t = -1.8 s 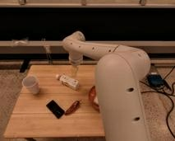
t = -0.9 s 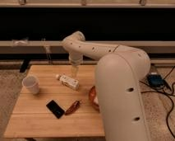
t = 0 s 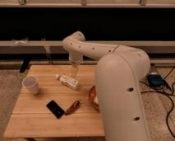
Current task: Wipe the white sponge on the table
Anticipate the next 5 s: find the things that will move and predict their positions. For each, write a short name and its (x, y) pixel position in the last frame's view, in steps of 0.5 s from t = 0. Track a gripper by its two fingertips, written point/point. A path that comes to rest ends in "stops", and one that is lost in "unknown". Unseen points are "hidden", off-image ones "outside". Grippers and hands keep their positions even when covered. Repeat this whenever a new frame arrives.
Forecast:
robot's right gripper: (74, 77)/(80, 64) (74, 77)/(80, 64) (79, 84)/(88, 70) (84, 91)/(95, 78) (90, 95)/(103, 84) (92, 97)/(105, 87) (93, 98)/(107, 89) (92, 99)/(105, 90) (91, 98)/(103, 90) (95, 97)/(99, 94) (97, 93)/(98, 93)

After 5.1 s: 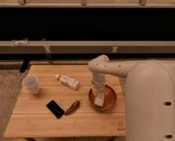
white sponge: (100, 99) (98, 96) (92, 92) (85, 102) (84, 113) (85, 114) (85, 110) (81, 107) (77, 107) (79, 111) (81, 116)
dark red chili pepper: (73, 108) (73, 108) (73, 108) (73, 108) (73, 108) (73, 108) (73, 108) (70, 109) (68, 110) stops
robot's right gripper: (97, 93)/(98, 92) (95, 90)/(96, 89) (87, 86)/(88, 85) (80, 96)/(80, 95) (79, 106)/(79, 105) (79, 108)/(80, 107) (80, 104)/(80, 104) (76, 101)/(77, 100) (70, 102)/(70, 101) (73, 106)/(73, 105) (76, 110)/(76, 109)

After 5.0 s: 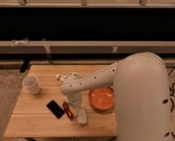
white sponge: (81, 116) (87, 114) (87, 108) (80, 106) (74, 108) (79, 111) (85, 114) (87, 112) (87, 106) (83, 103) (77, 105)
dark red chili pepper: (68, 111) (68, 111) (68, 111) (67, 111) (65, 113) (64, 115) (63, 117) stops
black phone: (56, 109) (56, 109) (56, 109) (55, 109) (54, 110) (53, 111) stops
robot's right gripper: (76, 110)/(76, 109) (82, 108)/(83, 107) (83, 103)/(84, 102) (74, 100)/(74, 100) (66, 104)/(66, 103) (70, 110)/(70, 109) (79, 110)/(79, 109) (82, 106)/(83, 105) (82, 100)/(83, 100) (77, 97)/(78, 97) (72, 100)/(72, 99)

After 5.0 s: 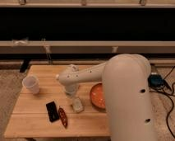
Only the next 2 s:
white sponge: (77, 105) (79, 107) (81, 109) (82, 107) (80, 105)
robot's right gripper: (72, 100)/(72, 99) (70, 102)/(70, 101) (73, 104)/(73, 103) (74, 107)/(77, 97) (71, 107)/(76, 91)

